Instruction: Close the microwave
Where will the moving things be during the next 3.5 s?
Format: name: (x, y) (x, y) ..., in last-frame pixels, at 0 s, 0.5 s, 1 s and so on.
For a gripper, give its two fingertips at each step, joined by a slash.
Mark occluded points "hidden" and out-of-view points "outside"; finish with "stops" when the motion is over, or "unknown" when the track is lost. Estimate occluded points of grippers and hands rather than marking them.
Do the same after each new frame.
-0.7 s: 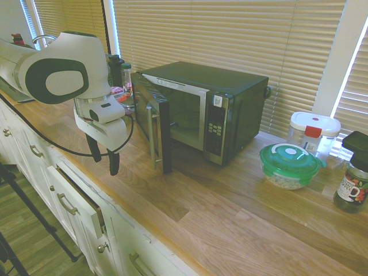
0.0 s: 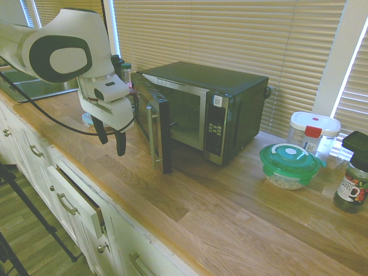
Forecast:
black microwave door: (150, 120) (150, 120) (151, 120) (157, 117) (163, 115) (167, 113) stops
gripper: (121, 153)/(106, 143) (128, 135)/(113, 128) (144, 121)/(129, 115) (165, 118)/(150, 111) (182, 111)/(166, 105) (188, 112)/(171, 105) (184, 111)/(167, 104) (164, 128)/(147, 119)

